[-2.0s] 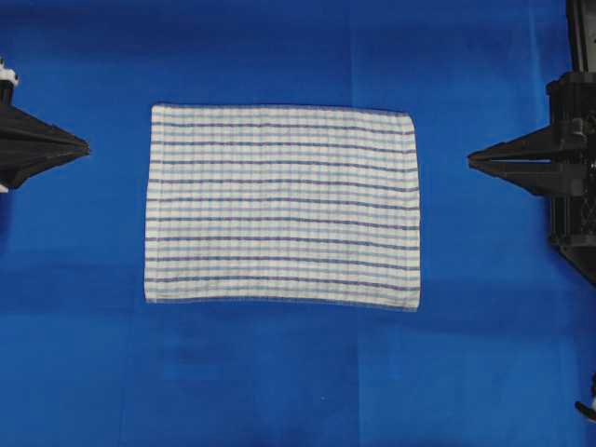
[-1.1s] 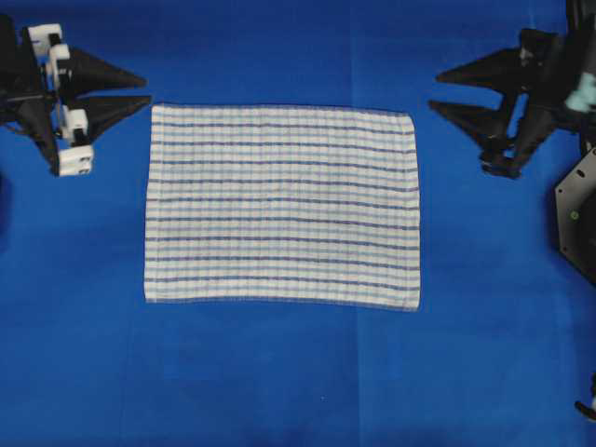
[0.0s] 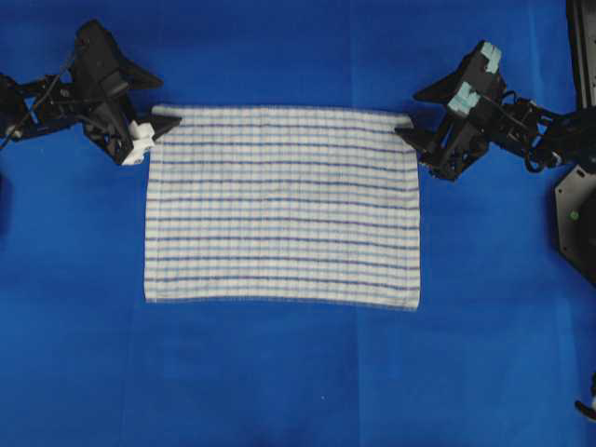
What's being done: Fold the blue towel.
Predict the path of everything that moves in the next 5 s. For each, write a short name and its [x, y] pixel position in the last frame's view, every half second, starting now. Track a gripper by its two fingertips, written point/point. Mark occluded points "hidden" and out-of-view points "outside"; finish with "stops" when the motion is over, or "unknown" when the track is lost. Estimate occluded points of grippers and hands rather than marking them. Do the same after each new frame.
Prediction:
blue-striped white towel: [282, 205] [282, 203] [282, 201] [281, 197] [281, 206] [281, 221] [281, 237] [281, 249] stops
robot's left gripper: [157, 83]/[180, 124] [168, 103]/[170, 108] [166, 100]/[168, 104] [164, 94]/[166, 99] [168, 129]/[170, 135] [162, 194]/[163, 199] [160, 240]/[159, 247] [160, 266]/[159, 272] [160, 270]/[156, 288] [164, 256]/[154, 303] [168, 207]/[164, 254]
robot's right gripper: [396, 131]/[420, 97] [404, 121]/[405, 120] [403, 114]/[404, 113] [406, 111]/[407, 109] [415, 132]/[415, 131] [421, 193]/[421, 191] [416, 242]/[416, 240] [413, 271]/[413, 269] [412, 284]/[412, 282] [408, 311]/[415, 258] [406, 263]/[418, 209]

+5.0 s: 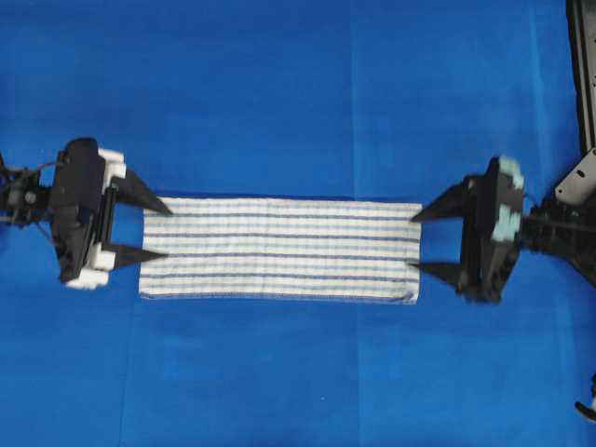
blue-striped white towel: [280, 249] [280, 249] [280, 249] [280, 243] [286, 230] [293, 209] [309, 184] [337, 169] [354, 166] [339, 179] [322, 188]
robot's left gripper: [168, 208]/[164, 254] [168, 174]/[171, 216] [170, 185]/[172, 212] [170, 205]/[170, 210] [172, 204]/[172, 210] [196, 225]/[195, 231] [283, 261]/[283, 268] [351, 274]/[351, 281] [380, 277]/[380, 284] [360, 283]/[359, 290] [313, 288]/[312, 294]
robot's right gripper: [406, 264]/[417, 210] [404, 215]/[425, 167] [398, 223]/[415, 184] [406, 212]/[406, 211] [416, 206]/[417, 205] [411, 175]/[411, 175] [368, 76]/[368, 75] [339, 34]/[340, 33] [340, 24]/[340, 23] [326, 41]/[327, 40] [305, 48]/[305, 47]

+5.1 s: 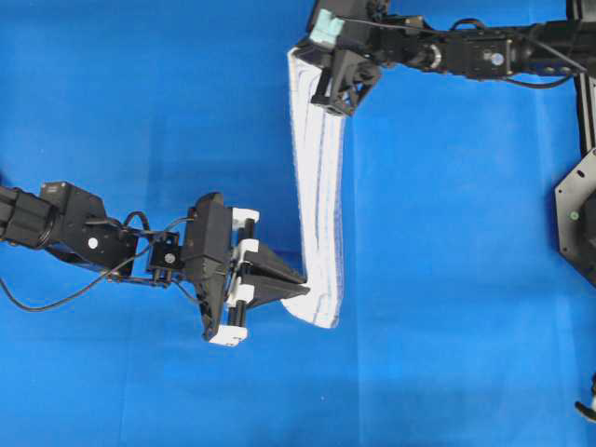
blue-striped white towel: [319, 189] [301, 190] [296, 191] [293, 192] [290, 193] [290, 193] [290, 193] [290, 193] [290, 188] [290, 183] [290, 183]
robot's left gripper: [306, 287]/[306, 294] [287, 271]/[288, 315] [244, 277]/[242, 338] [215, 202]/[214, 265] [237, 74]/[254, 135] [242, 38]/[266, 93] [252, 27]/[279, 73] [255, 46]/[274, 80] [266, 65]/[270, 71] [269, 57]/[272, 63] [266, 63]/[270, 69]
robot's right gripper: [298, 48]/[299, 47] [267, 69]/[281, 39] [257, 75]/[279, 21] [303, 79]/[324, 20] [339, 87]/[362, 29] [337, 84]/[362, 29] [324, 87]/[349, 38] [325, 92]/[348, 52] [332, 81]/[333, 79] [329, 63]/[330, 61] [331, 66]/[333, 64]

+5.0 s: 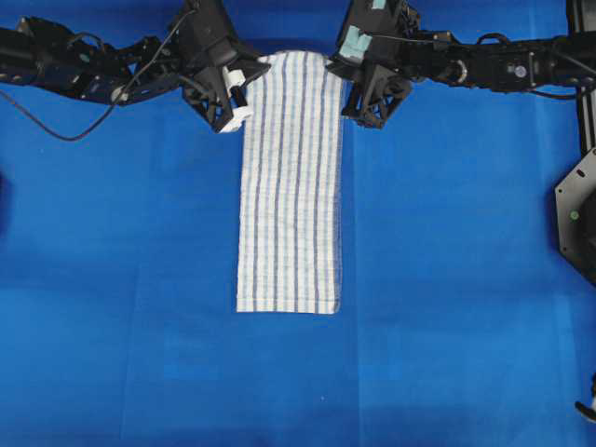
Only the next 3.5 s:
blue-striped white towel: [290, 183] [290, 216] [290, 238] [289, 241] [289, 244] stops
robot's left gripper: [266, 62]/[270, 69] [263, 143]/[265, 151] [260, 239]/[260, 247] [255, 270]/[254, 278] [257, 271]/[252, 308] [248, 262]/[237, 325] [194, 229]/[181, 296] [118, 182]/[104, 250]
robot's right gripper: [331, 66]/[333, 64] [333, 145]/[334, 143] [333, 221]/[334, 218] [328, 252]/[328, 250] [325, 277]/[330, 258] [333, 313]/[344, 251] [402, 269]/[408, 201] [462, 228]/[469, 162]

